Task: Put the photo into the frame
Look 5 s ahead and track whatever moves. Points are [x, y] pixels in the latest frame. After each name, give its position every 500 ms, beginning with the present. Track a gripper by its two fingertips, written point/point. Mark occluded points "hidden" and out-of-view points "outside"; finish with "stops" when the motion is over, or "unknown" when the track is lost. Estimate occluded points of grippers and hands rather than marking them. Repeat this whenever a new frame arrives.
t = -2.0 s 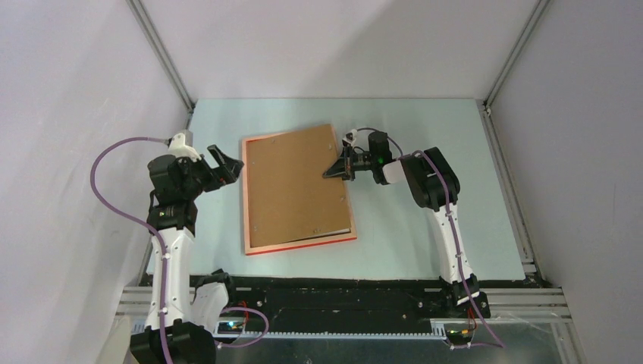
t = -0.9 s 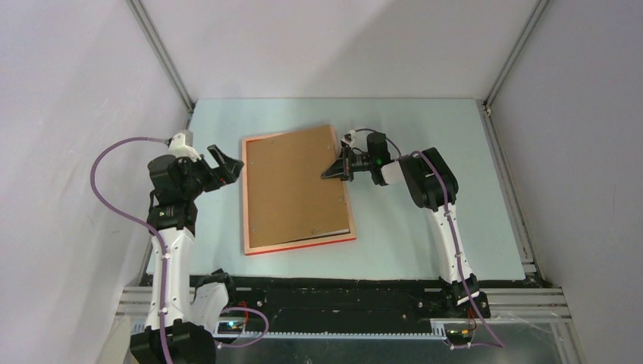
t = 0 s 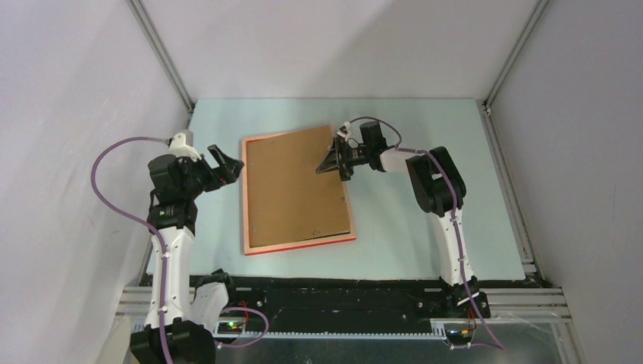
robot's left gripper: [217, 170]/[241, 162] [219, 170]/[242, 161] [218, 168]/[241, 160] [218, 169]/[242, 161] [230, 185]/[251, 174] [244, 190]/[265, 180] [251, 193]/[271, 183] [253, 191]/[273, 181] stops
robot's right gripper: [317, 171]/[325, 180] [319, 174]/[332, 180] [323, 177]/[338, 180] [327, 178]/[345, 180] [328, 179]/[347, 180] [327, 182]/[346, 181] [326, 184]/[346, 181] [327, 186]/[349, 181] [329, 186]/[351, 180] [333, 181]/[355, 174] [339, 179]/[359, 172]

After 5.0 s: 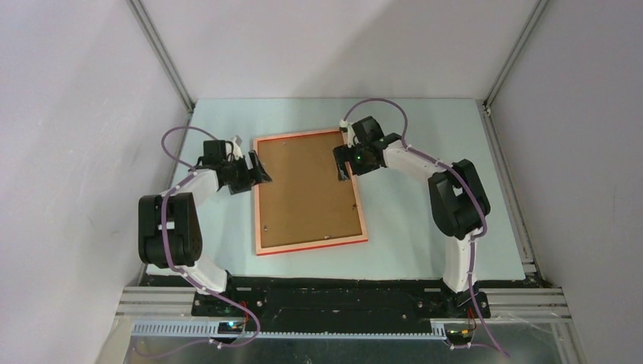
orange wooden picture frame: [305, 190] [305, 190] [305, 190] [314, 199] [325, 203] stops
brown backing board: [305, 189] [305, 189] [305, 189] [314, 198] [325, 202] stops
robot's left gripper: [252, 187]/[271, 180] [253, 188]/[266, 183] [255, 193]/[268, 188] [254, 193]/[271, 188] [259, 179]/[277, 176] [266, 179]/[283, 179] [270, 179]/[286, 179] [270, 177]/[285, 177] [274, 177]/[283, 177] [274, 177]/[281, 178] [268, 181]/[287, 182]
robot's right gripper: [341, 179]/[360, 172] [346, 178]/[360, 174] [347, 180]/[355, 178] [358, 180]/[358, 180] [373, 187]/[374, 187] stops

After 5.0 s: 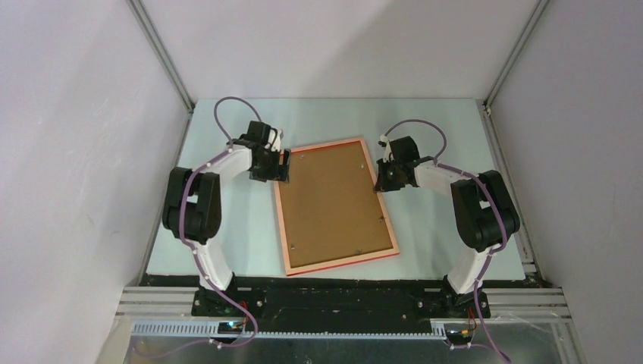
orange wooden picture frame: [330, 204] [337, 192] [340, 188] stops
brown backing board: [330, 203] [337, 192] [340, 187] stops
robot's left gripper: [267, 180]/[288, 182] [271, 191]/[292, 196] [280, 207]/[300, 214] [283, 213]/[300, 222] stops
robot's right gripper: [378, 189]/[378, 189] [387, 183]/[387, 183] stops

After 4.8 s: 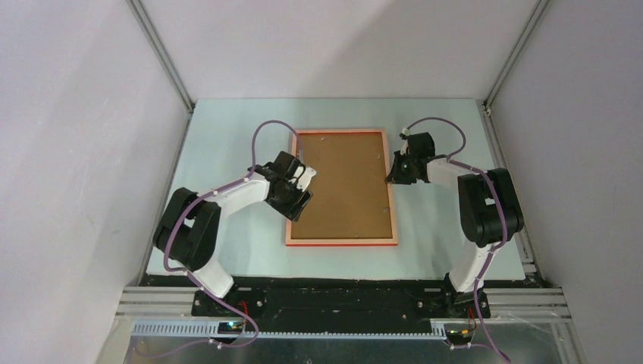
orange wooden picture frame: [341, 187] [341, 187] [340, 188] [339, 189] [339, 190] [339, 191] [339, 192] [342, 195] [346, 201] stops
brown backing board: [341, 186] [341, 186] [340, 187] [339, 188] [339, 189] [339, 191] [339, 192] [342, 195] [346, 201] stops
robot's left gripper: [283, 210]/[297, 220] [286, 212]/[296, 219] [287, 213]/[294, 219] [282, 206]/[298, 218] [278, 177]/[296, 183] [285, 185]/[296, 187] [288, 188]/[293, 189] [292, 190]/[297, 190] [296, 194]/[300, 195] stops

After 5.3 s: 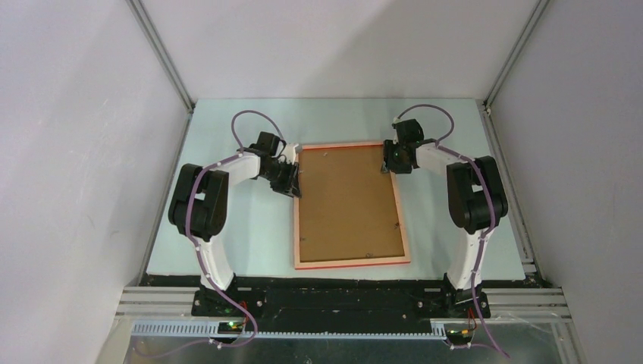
robot's right gripper: [382, 171]/[394, 172] [382, 170]/[393, 171] [386, 168]/[393, 169] [383, 168]/[393, 169] [388, 172]/[402, 172] [397, 205]/[412, 201] [398, 221]/[412, 215] [394, 226]/[407, 219] stops

